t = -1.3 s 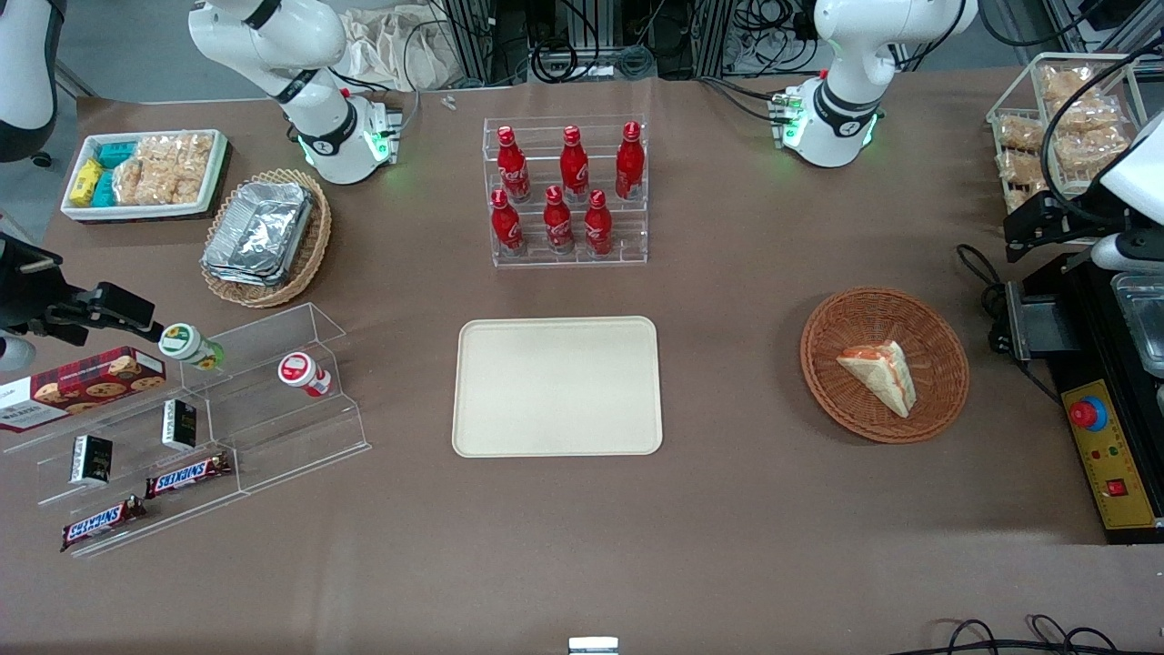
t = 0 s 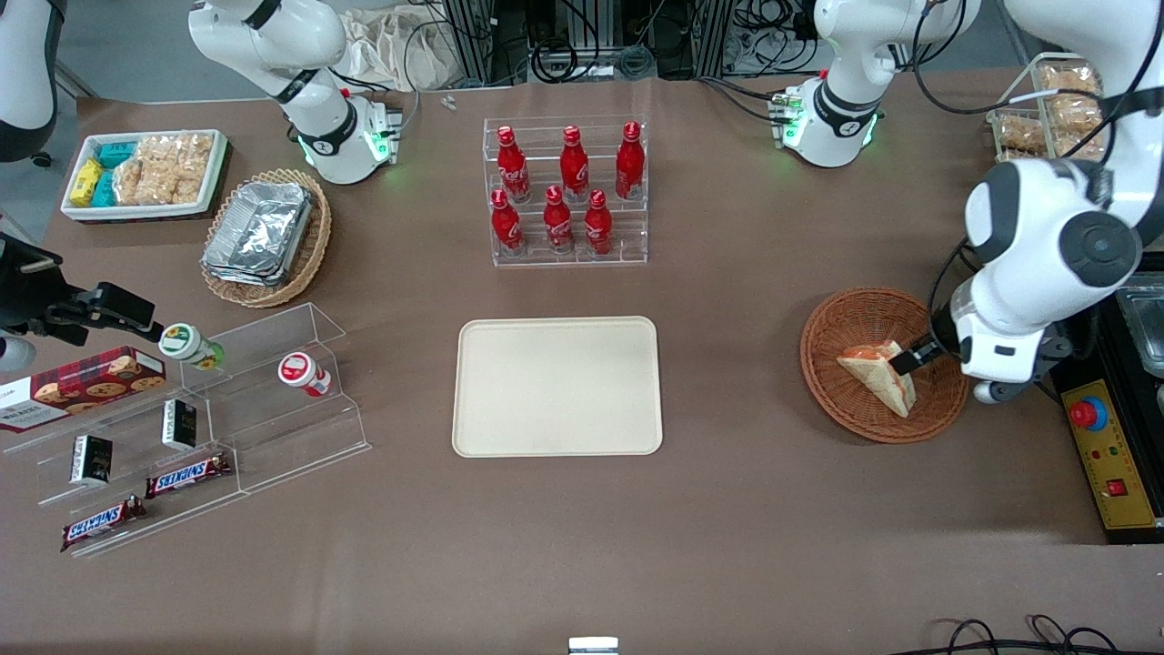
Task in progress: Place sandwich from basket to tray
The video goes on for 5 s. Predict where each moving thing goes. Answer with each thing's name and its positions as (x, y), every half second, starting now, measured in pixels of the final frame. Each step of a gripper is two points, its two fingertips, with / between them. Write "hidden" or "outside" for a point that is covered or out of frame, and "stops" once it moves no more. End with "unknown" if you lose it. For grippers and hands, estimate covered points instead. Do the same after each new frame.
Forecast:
triangular wrapped sandwich: (880, 375) (880, 375) (880, 375) (891, 376) (908, 340) (779, 323) (653, 382) (632, 394) stops
right gripper: (895, 368)/(902, 357) (885, 374)/(896, 361) (875, 381)/(890, 365) (889, 382)/(904, 366) (907, 347)/(920, 329) (777, 335)/(794, 319) (643, 392)/(666, 390) (619, 404)/(644, 404) (615, 404)/(640, 404) (621, 408)/(655, 404) (746, 383)/(754, 366)

